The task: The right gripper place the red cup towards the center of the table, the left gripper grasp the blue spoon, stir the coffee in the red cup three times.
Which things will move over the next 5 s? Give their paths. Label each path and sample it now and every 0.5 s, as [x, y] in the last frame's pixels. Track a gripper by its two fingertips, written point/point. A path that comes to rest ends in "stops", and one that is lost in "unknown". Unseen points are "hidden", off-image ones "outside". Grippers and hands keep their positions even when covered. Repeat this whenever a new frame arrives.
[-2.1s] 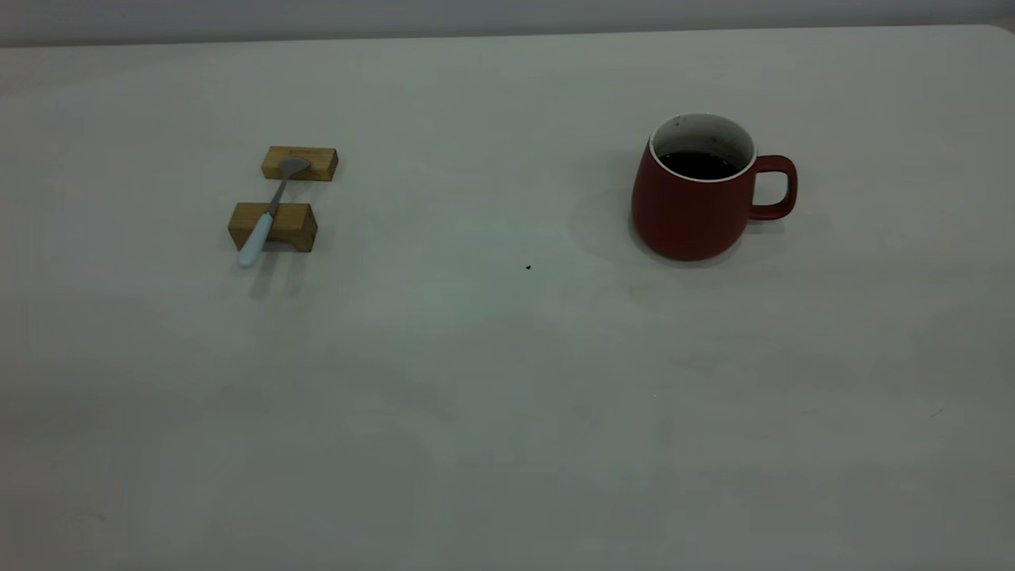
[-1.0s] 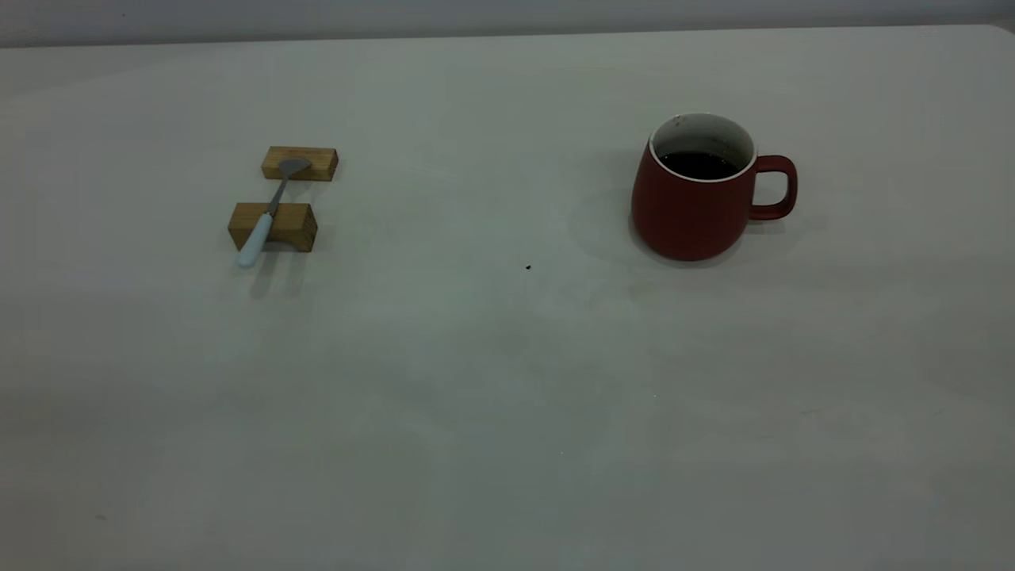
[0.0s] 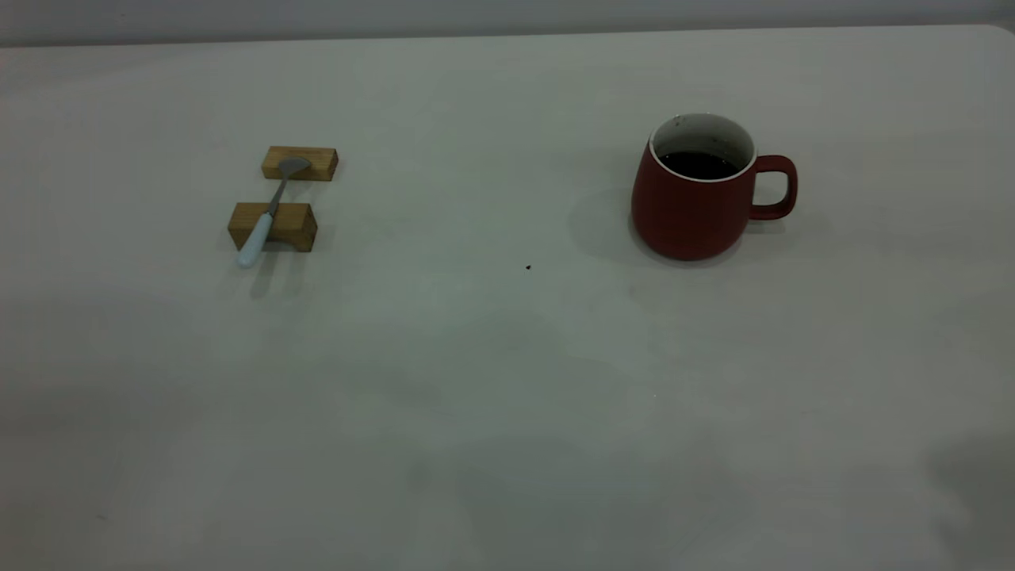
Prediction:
red cup: [704, 187] [704, 187] [704, 187] [704, 187] [704, 187] [704, 187] [704, 187] [701, 187] [671, 184] [594, 186] [539, 192]
robot's right gripper: outside [999, 27]/outside [865, 138]/[894, 81] [817, 160]/[832, 100] [816, 183]/[825, 122] [811, 178]/[820, 117] [821, 200]/[828, 140] [786, 206]/[792, 146] [724, 218]/[730, 157] [640, 215]/[648, 151] [583, 217]/[595, 152]

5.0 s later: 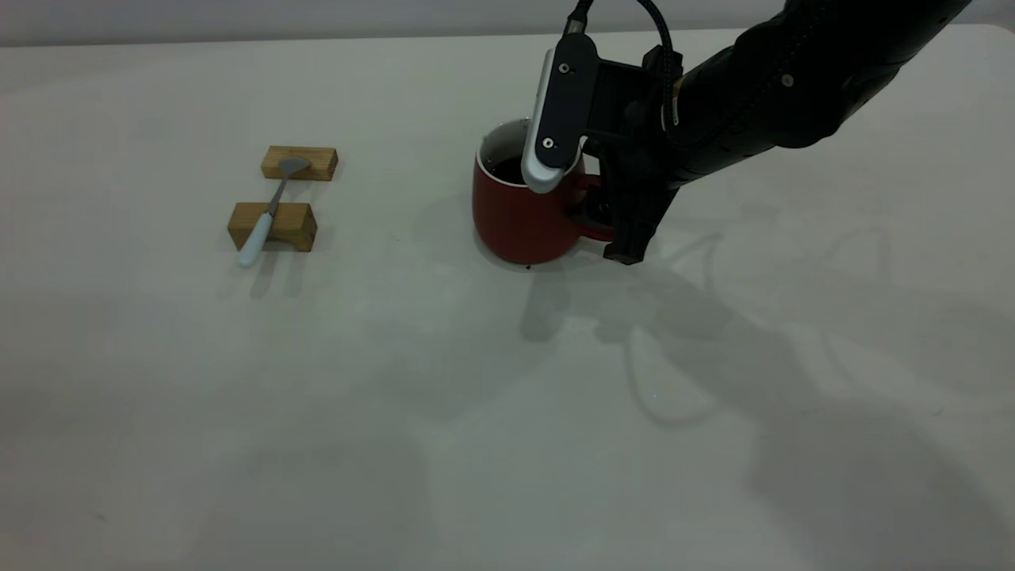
robot's left gripper: outside outside outside outside outside outside outside outside outside outside [58, 233]/[133, 224]
robot's right gripper: [583, 216]/[595, 152] [683, 211]/[701, 151] [864, 90]/[951, 65] outside outside outside outside stops

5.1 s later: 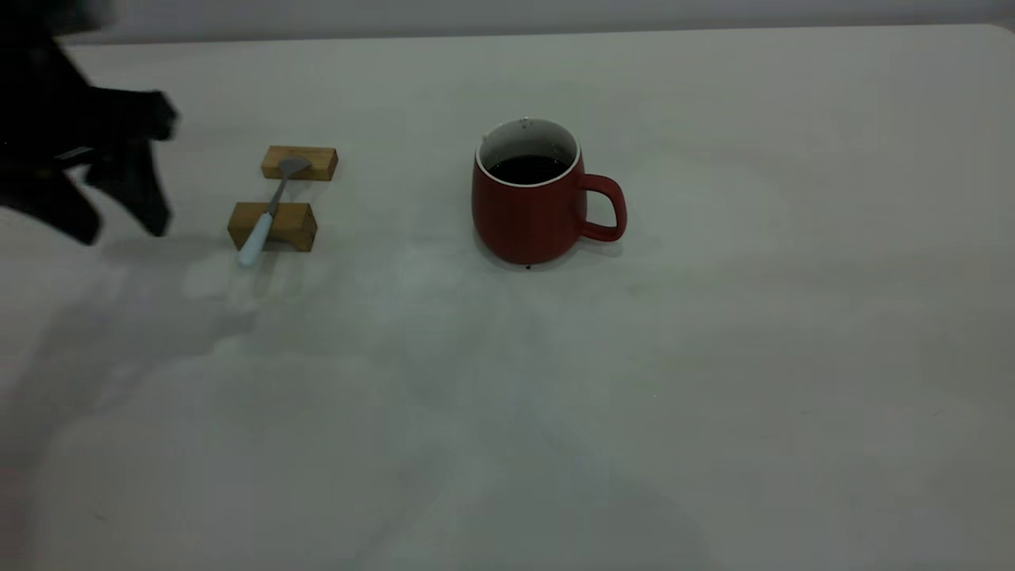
blue-handled spoon: [271, 213] [271, 213] [271, 213] [271, 212] [263, 209] [251, 112] hidden [450, 6] [483, 28] [528, 74] [549, 133]
robot's left gripper: [89, 232]/[160, 224] [195, 236]/[258, 230] [212, 258]/[273, 252] [225, 274]/[273, 269] [242, 267]/[259, 266] [256, 167]/[274, 159] outside outside outside [563, 1]/outside [598, 92]/[594, 84]

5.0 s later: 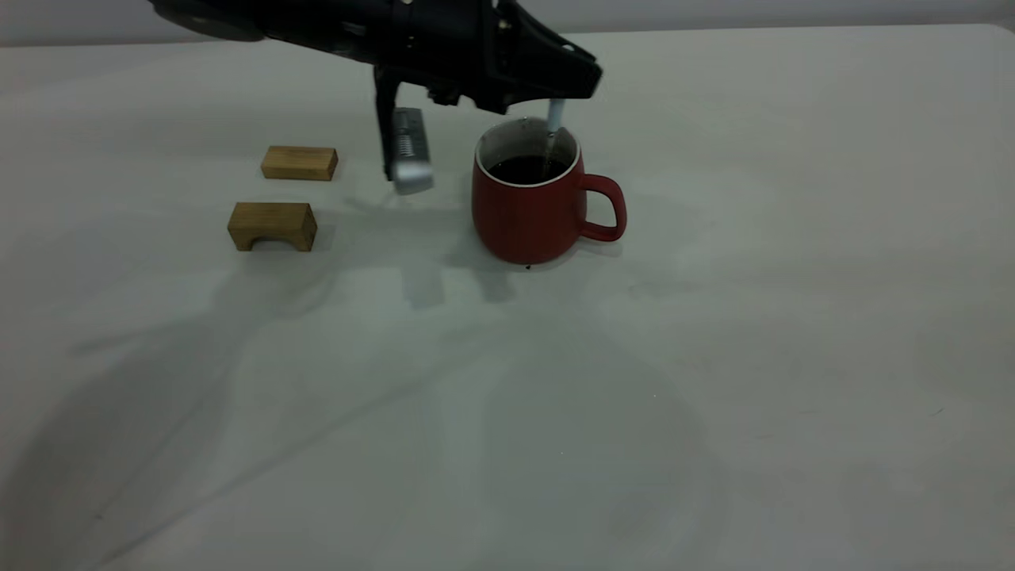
blue-handled spoon: [550, 138] [557, 115] [520, 123] [554, 139] [523, 129] [516, 122] [516, 127] [514, 135] stops
robot's left gripper: [593, 94]/[589, 86] [603, 58]/[598, 51] [549, 77]/[546, 71] [612, 95]/[609, 88] [552, 83]/[548, 76] [555, 68]/[551, 62] [565, 85]/[560, 69] [509, 102]/[536, 39] [398, 11]/outside outside outside

